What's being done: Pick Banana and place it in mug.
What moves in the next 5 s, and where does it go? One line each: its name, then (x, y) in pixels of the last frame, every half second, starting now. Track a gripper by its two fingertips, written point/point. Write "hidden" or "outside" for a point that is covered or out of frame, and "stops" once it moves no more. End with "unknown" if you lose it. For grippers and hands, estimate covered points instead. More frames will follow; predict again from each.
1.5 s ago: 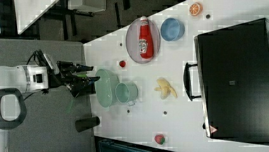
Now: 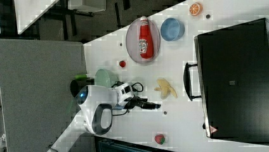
yellow peeled toy banana: (166, 88) (165, 87) (164, 87) (161, 86) (146, 89) (120, 89) (106, 93) (109, 93) (111, 93) (116, 92) (122, 92)
robot gripper: (160, 106)/(148, 100) (163, 101)/(153, 96) (165, 95)/(158, 92) (166, 90)/(161, 89) (151, 94)/(146, 92) (124, 96)/(119, 94) (111, 100)/(106, 97) (113, 100)/(108, 97) (115, 100)/(110, 96) (118, 100)/(111, 94) (115, 101)/(107, 92)

